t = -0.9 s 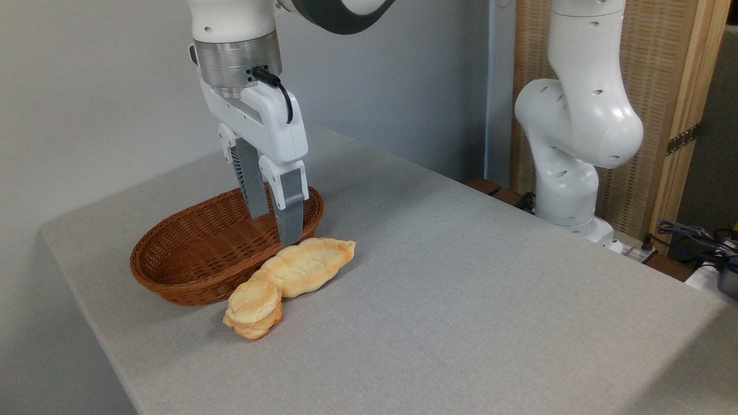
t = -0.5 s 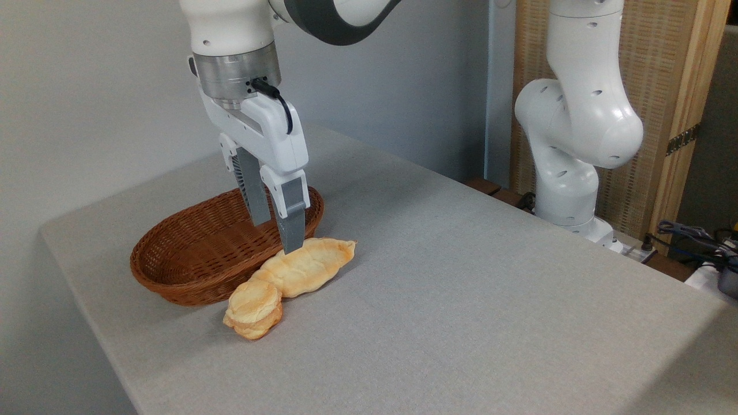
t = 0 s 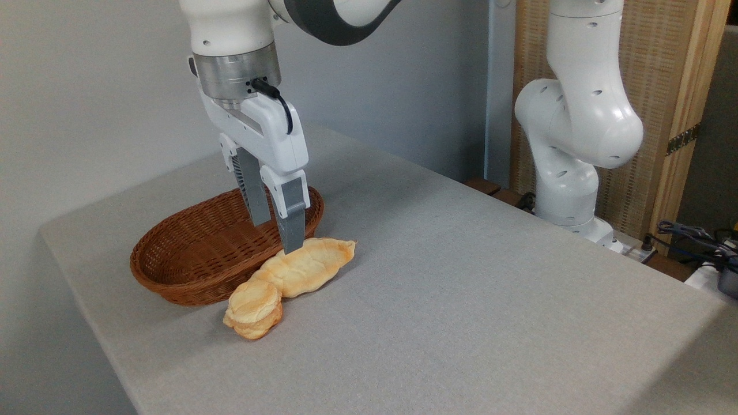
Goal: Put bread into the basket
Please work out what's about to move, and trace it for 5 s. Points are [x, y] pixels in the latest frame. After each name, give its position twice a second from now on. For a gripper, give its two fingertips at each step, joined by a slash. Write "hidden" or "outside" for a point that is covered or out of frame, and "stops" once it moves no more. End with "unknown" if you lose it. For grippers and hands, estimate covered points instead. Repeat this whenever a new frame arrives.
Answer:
robot gripper: [293, 250]/[262, 222] [293, 250]/[262, 222] [293, 250]/[262, 223] [293, 252]/[262, 224] [293, 254]/[263, 226] [291, 256]/[263, 229] [291, 262]/[269, 232] [308, 262]/[295, 231] [322, 265]/[323, 229] [321, 287]/[325, 243] [324, 278]/[326, 241]

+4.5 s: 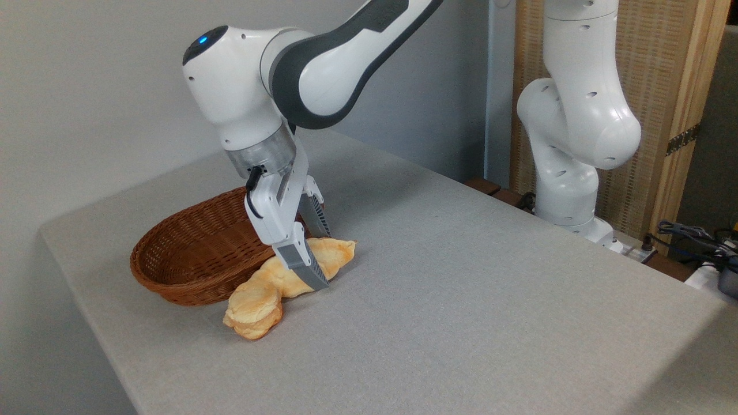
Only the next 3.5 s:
long golden bread pastry: [303, 266] [305, 265] [306, 265] [297, 251] [271, 220] [262, 227] [261, 230] [273, 220]
robot gripper: [321, 287]/[325, 243] [324, 278]/[326, 241] [327, 268]/[327, 240] [320, 251]/[320, 226] [297, 220]/[300, 196] [285, 237]/[295, 206] [286, 242]/[295, 207] [292, 234]/[295, 199]

